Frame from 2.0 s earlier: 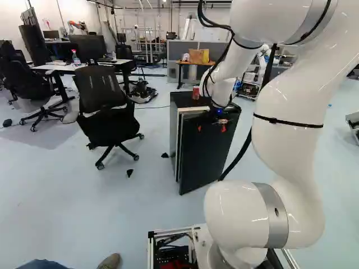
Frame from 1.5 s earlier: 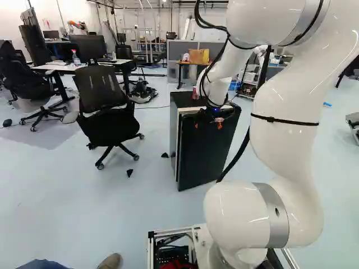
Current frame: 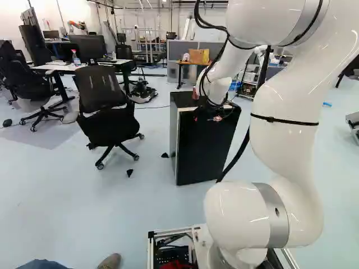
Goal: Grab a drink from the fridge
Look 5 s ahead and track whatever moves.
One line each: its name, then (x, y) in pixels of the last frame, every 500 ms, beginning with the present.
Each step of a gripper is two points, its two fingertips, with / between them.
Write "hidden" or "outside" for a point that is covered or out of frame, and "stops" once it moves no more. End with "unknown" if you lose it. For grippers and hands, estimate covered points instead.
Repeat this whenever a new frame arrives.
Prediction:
robot's right gripper: (196, 120)/(216, 121) (196, 117)/(216, 118) (197, 120)/(218, 121) (198, 124)/(220, 125) (198, 116)/(219, 117) (198, 105)/(219, 106) (198, 95)/(219, 96) (196, 88)/(216, 89) (194, 86)/(213, 86) (191, 88)/(210, 88) (190, 89)/(208, 89)

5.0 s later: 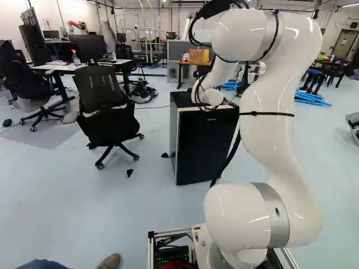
robot's right gripper: (190, 89)/(208, 89) (189, 90)/(206, 90) (189, 92)/(206, 92) (189, 92)/(206, 92) (188, 92)/(205, 91) (193, 91)/(200, 91) (193, 87)/(200, 87) stops

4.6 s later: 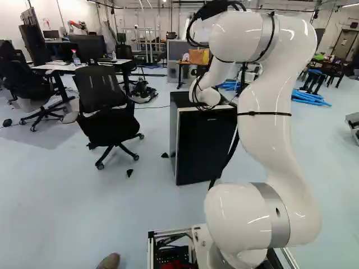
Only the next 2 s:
robot's right gripper: (193, 85)/(200, 85) (192, 87)/(199, 87) (191, 92)/(199, 92) (191, 102)/(199, 101) (191, 111)/(200, 111)

